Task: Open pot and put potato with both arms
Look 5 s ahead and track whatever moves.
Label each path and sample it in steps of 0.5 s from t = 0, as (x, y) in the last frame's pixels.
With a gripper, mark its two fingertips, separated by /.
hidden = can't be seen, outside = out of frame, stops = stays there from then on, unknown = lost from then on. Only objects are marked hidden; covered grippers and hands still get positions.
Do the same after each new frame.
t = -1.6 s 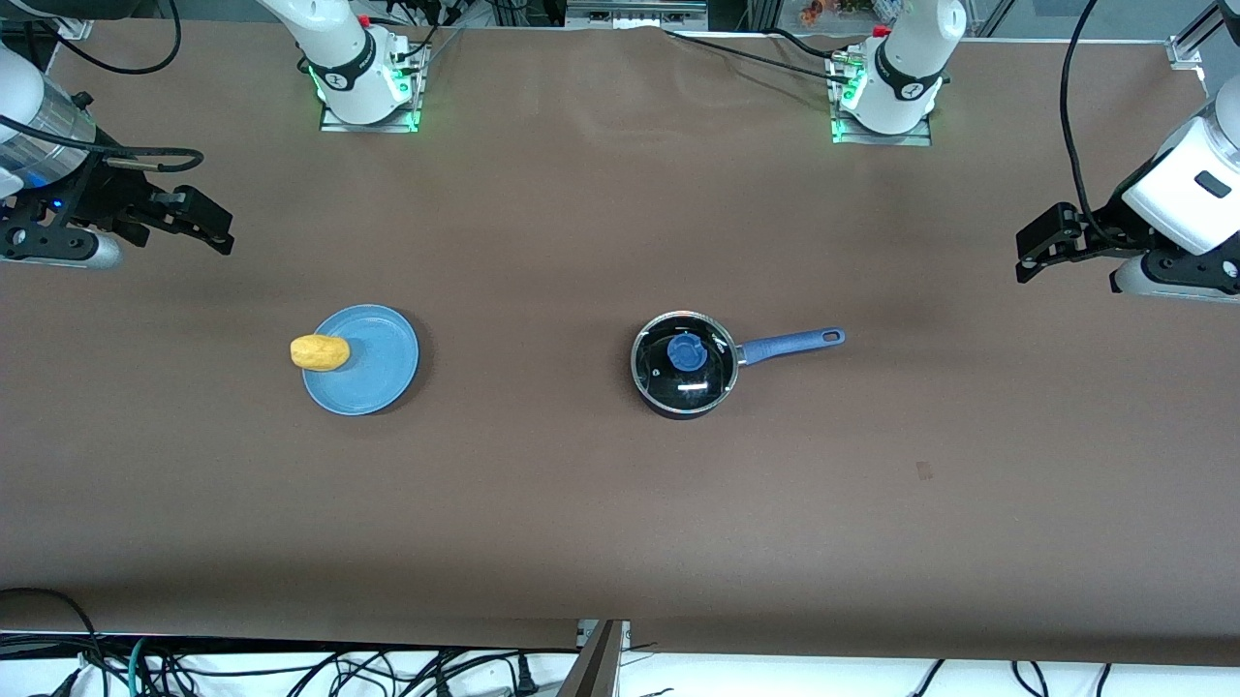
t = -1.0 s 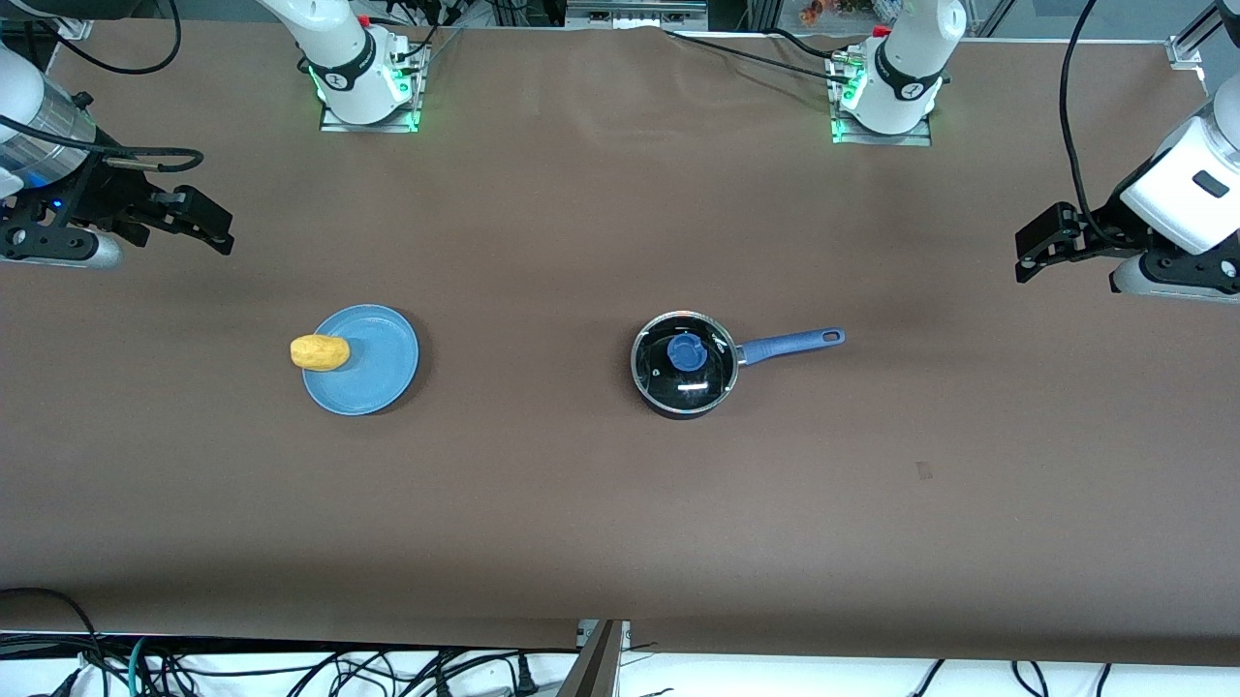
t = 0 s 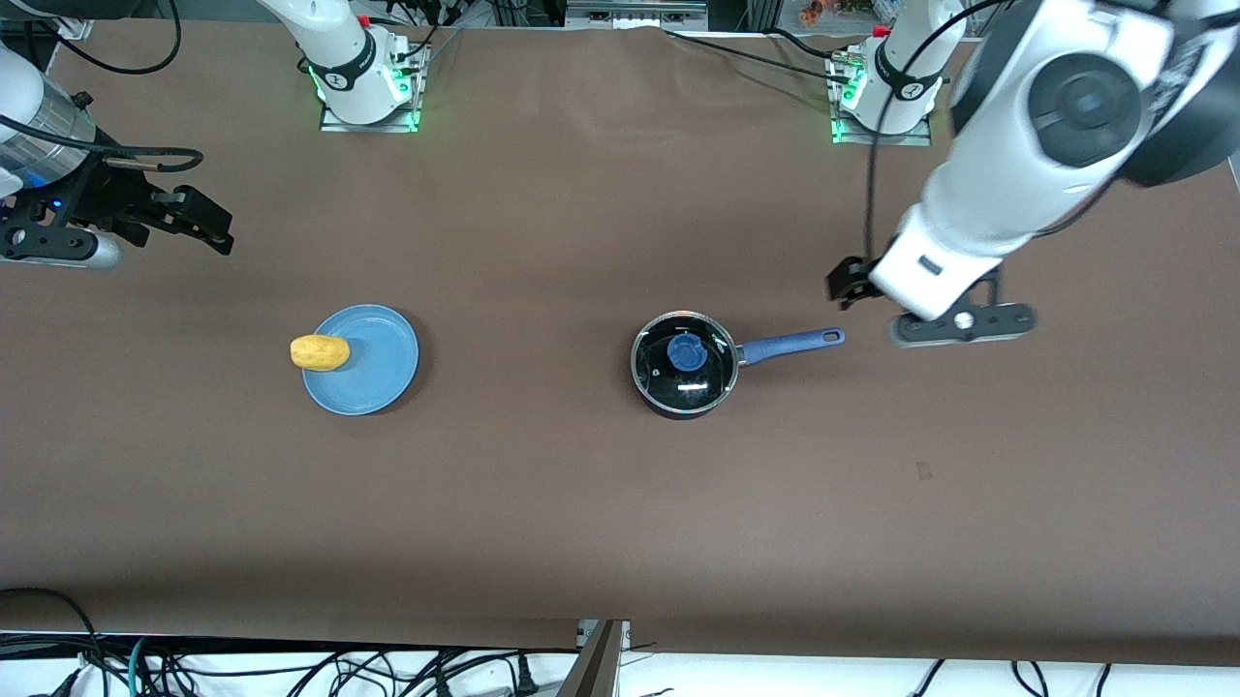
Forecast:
robot's left gripper: (842, 303)/(916, 297) (741, 350)/(803, 335) (701, 375)/(754, 354) (675, 382)/(724, 357) (665, 384)/(712, 359) (661, 382)/(707, 358) (661, 380)/(705, 359) (665, 375)/(708, 357) (669, 373)/(704, 359) stops
robot's right gripper: (148, 240)/(225, 247) (141, 243)/(219, 252) (176, 297)/(250, 300) (236, 347)/(292, 361) (276, 341)/(323, 360) (283, 341)/(327, 360) (286, 341)/(329, 361) (293, 344)/(324, 359) (293, 345)/(323, 359) (278, 348)/(310, 363) (272, 344)/(304, 361)

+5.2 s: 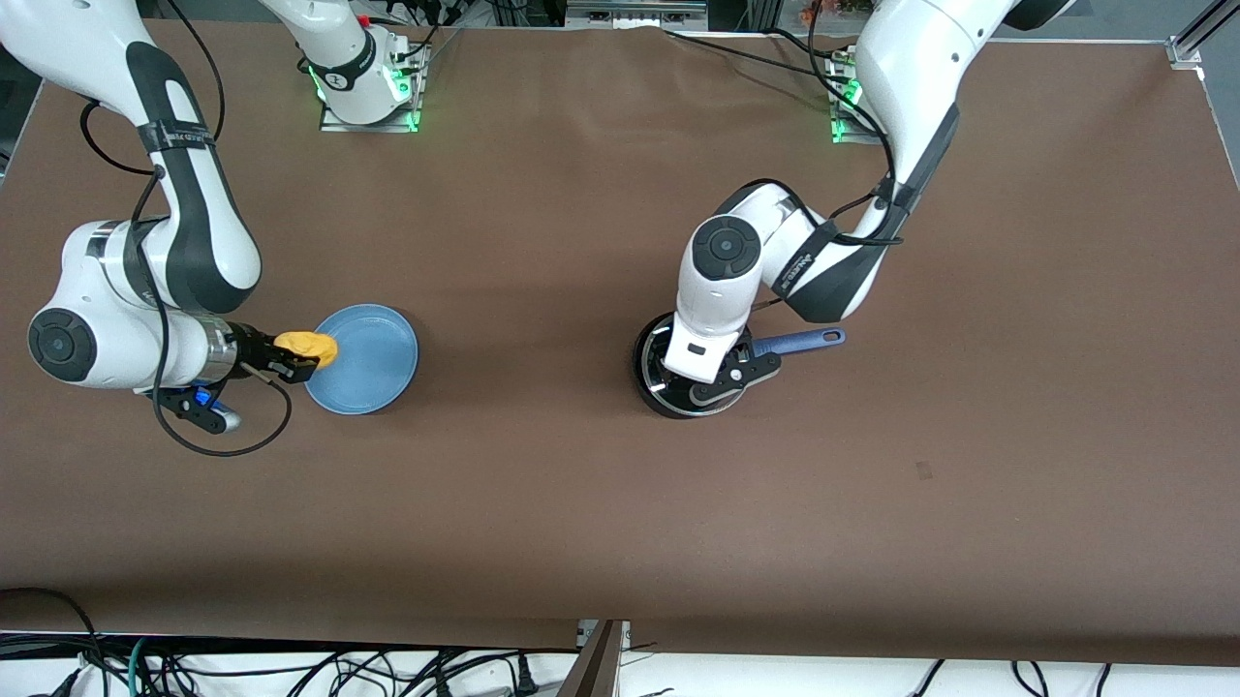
yellow potato: (306, 348) (354, 342) (485, 331) (617, 333) (673, 343) (692, 360) stops
glass lid with blue knob: (694, 362) (740, 368) (844, 361) (906, 353) (930, 350) (945, 349) (940, 349) stops
robot's left gripper: (682, 376)/(707, 365) (730, 381)/(758, 372) (837, 374)/(869, 369) (895, 365)/(927, 362) (921, 359)/(951, 358) (932, 356)/(960, 355) (937, 352)/(963, 352) (925, 358)/(949, 358) (918, 359)/(942, 359) (914, 359)/(961, 361) (943, 357)/(996, 359)
robot's right gripper: (279, 344)/(311, 362) (330, 334)/(358, 357) (465, 315)/(487, 346) (604, 316)/(616, 349) (657, 325)/(666, 361) (627, 335)/(643, 382) (508, 334)/(543, 379) (334, 277)/(392, 306) (147, 244)/(213, 255) (126, 226)/(199, 232) (116, 228)/(191, 234)

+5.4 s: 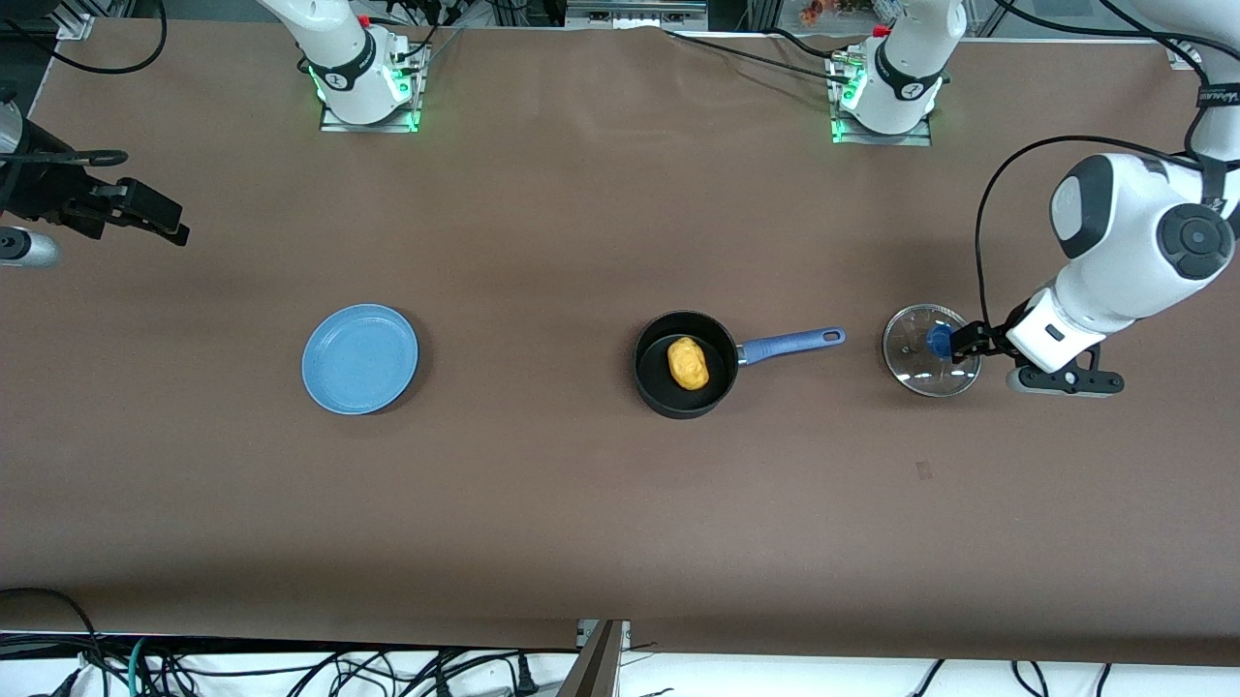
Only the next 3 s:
robot's left gripper: (955, 358)/(1013, 362) (962, 356)/(1026, 359) (929, 330)/(999, 328) (925, 320)/(1002, 315) (977, 333)/(1056, 324) (1029, 347)/(1111, 344) (1049, 320)/(1136, 320)

